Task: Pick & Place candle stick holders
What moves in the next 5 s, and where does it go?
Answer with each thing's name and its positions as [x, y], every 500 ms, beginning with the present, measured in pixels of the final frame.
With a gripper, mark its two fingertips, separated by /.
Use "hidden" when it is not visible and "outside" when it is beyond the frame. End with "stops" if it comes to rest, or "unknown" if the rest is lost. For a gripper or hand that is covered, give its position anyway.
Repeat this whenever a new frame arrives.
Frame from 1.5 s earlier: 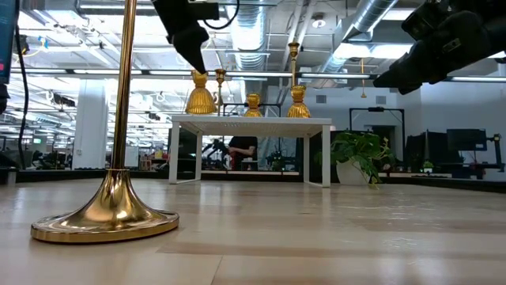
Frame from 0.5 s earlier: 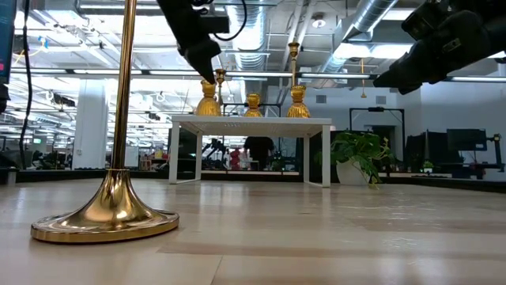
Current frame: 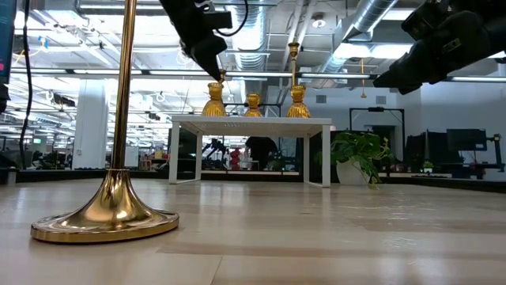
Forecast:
robot's left gripper: [217, 78]/[218, 79] [221, 46]/[222, 46] [196, 30]/[196, 30] [194, 63]/[194, 63] [210, 16]/[210, 16] [211, 37]/[211, 37] [211, 66]/[211, 66] [202, 90]/[202, 90] [199, 95]/[199, 95] [192, 99]/[192, 99] [180, 90]/[180, 90]
robot's right gripper: [374, 84]/[374, 84] [374, 84]/[374, 84] [373, 83]/[373, 83] [367, 68]/[367, 68] [350, 52]/[350, 52] [320, 41]/[320, 41] [277, 58]/[277, 58] [234, 76]/[234, 76] [223, 105]/[223, 105] [228, 89]/[228, 89] [232, 67]/[232, 67]

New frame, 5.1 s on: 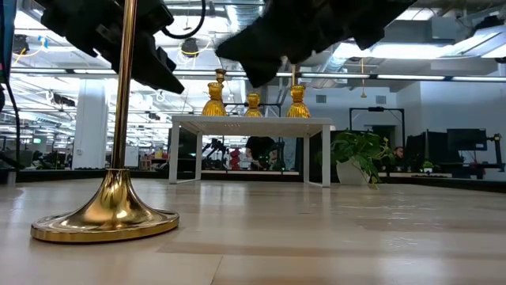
tall brass candlestick: [118, 115] [118, 115] [118, 115] [158, 74] [208, 33] [244, 38] [253, 63] [257, 78] stops
robot's left gripper: [178, 89]/[178, 89] [168, 82]/[168, 82] stops
robot's right gripper: [221, 51]/[220, 52] [159, 11]/[154, 51] outside/[106, 12] outside outside [241, 23]/[241, 23] [251, 51]/[251, 51] [252, 67]/[252, 67] [253, 71]/[253, 71] [251, 67]/[253, 69] [249, 58]/[256, 65]

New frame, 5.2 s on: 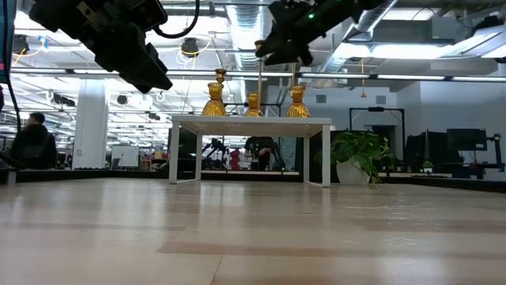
robot's left gripper: [165, 84]/[165, 84] [168, 85]/[168, 84] [172, 89]/[171, 89] [164, 74]/[164, 74] [169, 79]/[169, 79] stops
robot's right gripper: [256, 55]/[263, 62] [275, 63]/[277, 66] [283, 85]/[284, 85] [301, 87]/[301, 87] [267, 102]/[267, 102] [265, 90]/[265, 90] [256, 87]/[256, 87] [260, 94]/[260, 94] [265, 97]/[265, 97] [260, 99]/[260, 99] [259, 99]/[259, 99]

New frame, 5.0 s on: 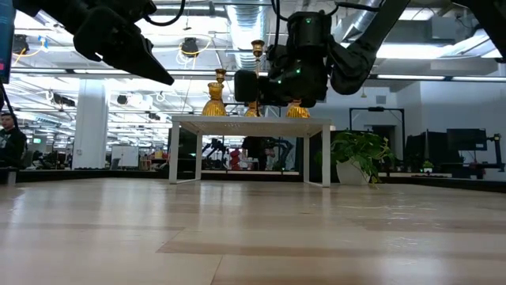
robot's right gripper: [259, 99]/[259, 99] [262, 108]/[262, 108] [261, 112]/[261, 112] [263, 106]/[263, 106] [275, 76]/[275, 76] [300, 65]/[300, 65] [297, 74]/[297, 74] [291, 82]/[291, 82] [292, 88]/[292, 88] [293, 85]/[293, 85] [284, 64]/[284, 64]

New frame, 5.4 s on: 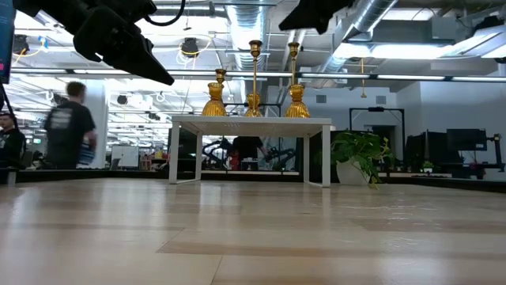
robot's right gripper: [280, 30]/[280, 30] [290, 0]/[290, 0] outside outside outside outside [413, 11]/[413, 11] [402, 51]/[402, 51] [399, 74]/[399, 74] stops

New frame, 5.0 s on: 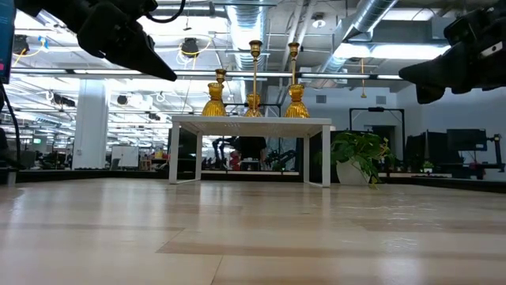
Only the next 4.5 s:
robot's left gripper: [174, 77]/[174, 77] [174, 76]/[174, 76] [175, 75]/[175, 75] [175, 75]/[175, 75] [176, 74]/[176, 74] [162, 17]/[161, 17] outside outside outside [109, 10]/[109, 10]

